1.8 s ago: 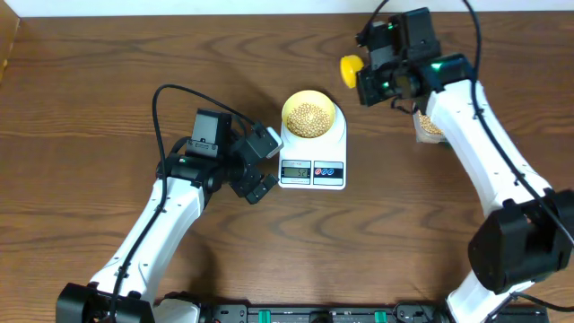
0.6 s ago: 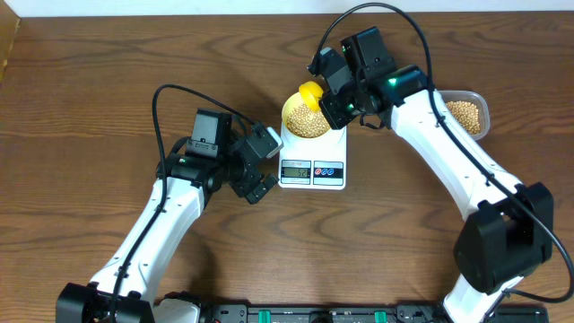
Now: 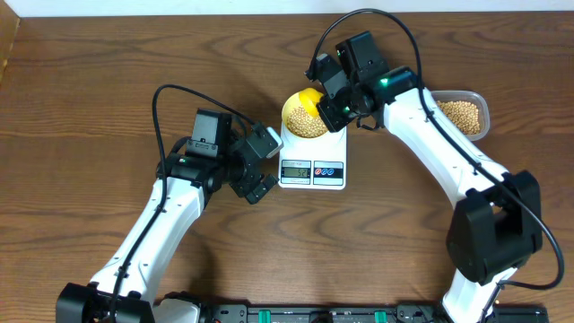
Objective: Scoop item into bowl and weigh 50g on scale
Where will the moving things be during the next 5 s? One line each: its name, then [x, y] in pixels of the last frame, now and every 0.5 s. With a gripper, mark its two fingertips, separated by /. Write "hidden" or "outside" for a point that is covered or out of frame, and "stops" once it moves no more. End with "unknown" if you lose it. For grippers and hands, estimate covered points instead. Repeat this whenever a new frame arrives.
yellow measuring scoop: [313, 103] [312, 105] [311, 107] [308, 108] [303, 110] [302, 113] [299, 115] [300, 114] [306, 111] [308, 109] [311, 104]
robot's right gripper: [319, 111]/[319, 111] [319, 112]/[319, 112] [318, 117]/[318, 117] [314, 119]/[314, 119] [312, 123]/[312, 123] [311, 126]/[311, 126] [308, 128]/[308, 128] [310, 127]/[310, 127] [319, 120]/[319, 120] [318, 118]/[318, 118] [323, 115]/[323, 115]

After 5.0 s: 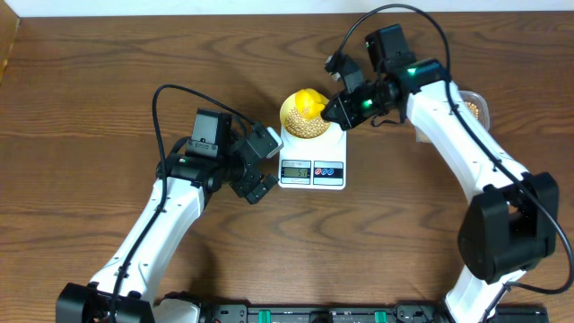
yellow measuring scoop: [311, 104] [360, 84] [405, 86] [447, 102] [461, 106] hidden hidden [364, 71] [324, 86] [309, 94] [309, 100]
robot's right gripper: [323, 115]/[323, 115] [358, 96]/[358, 96] [435, 100]/[435, 100] [462, 116]/[462, 116] [463, 117]/[463, 117] [467, 115]/[467, 115] [427, 81]/[427, 81] [363, 79]/[363, 79] [321, 98]/[321, 98] [317, 108]/[317, 108] [317, 110]/[317, 110]

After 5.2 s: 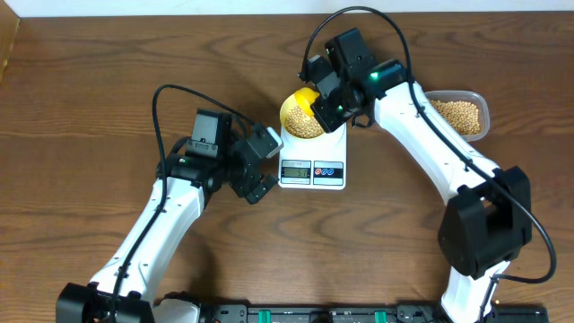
yellow measuring scoop: [309, 102] [311, 103] [313, 104] [316, 107] [319, 107] [317, 105] [314, 105] stops
robot's right gripper: [317, 113]/[317, 113] [316, 116]/[316, 116] [321, 115]/[321, 115] [326, 121]/[326, 121] [332, 123]/[332, 123] [327, 119]/[327, 119] [322, 118]/[322, 118] stops

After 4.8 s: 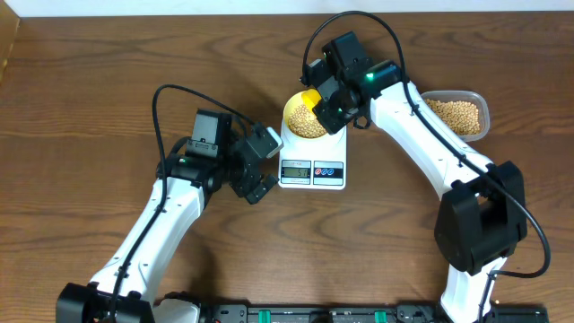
yellow measuring scoop: [314, 101] [313, 104] [313, 106] [309, 110] [308, 112] [317, 108] [317, 103] [317, 100] [317, 101] [316, 102] [334, 88]
robot's right gripper: [323, 115]/[323, 115] [322, 119]/[322, 119] [324, 120]/[324, 120] [319, 129]/[319, 129] [320, 128]/[320, 128] [327, 124]/[327, 124] [327, 114]/[327, 114] [328, 117]/[328, 117] [328, 117]/[328, 117] [327, 118]/[327, 118] [346, 104]/[346, 104]

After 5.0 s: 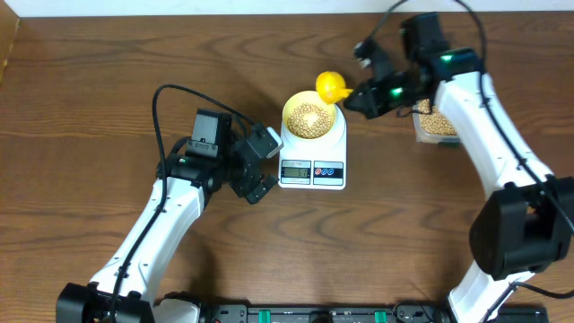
yellow measuring scoop: [334, 88] [375, 91] [416, 95] [457, 98] hidden [360, 66] [318, 83] [309, 98] [310, 103] [312, 108] [309, 108]
robot's right gripper: [346, 104]/[346, 104] [432, 90]/[432, 90] [477, 112]/[477, 112] [459, 116]/[459, 116] [442, 94]/[442, 94] [342, 88]/[342, 88] [318, 104]/[318, 104] [318, 113]/[318, 113] [319, 116]/[319, 116] [322, 121]/[322, 121] [323, 116]/[323, 116]

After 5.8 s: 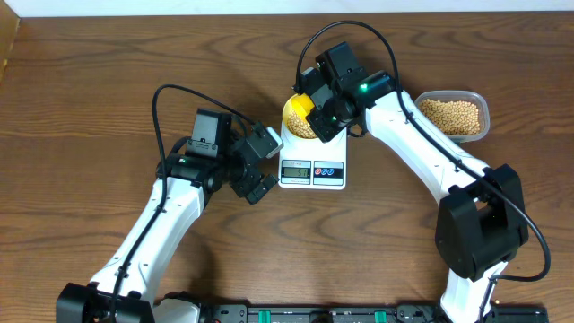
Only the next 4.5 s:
robot's right gripper: [314, 122]/[314, 122] [318, 125]/[318, 125] [318, 126]/[318, 126] [317, 129]/[317, 129] [313, 132]/[313, 132] [317, 129]/[317, 129] [319, 125]/[319, 125] [322, 124]/[322, 124] [318, 129]/[318, 129] [313, 135]/[313, 135]

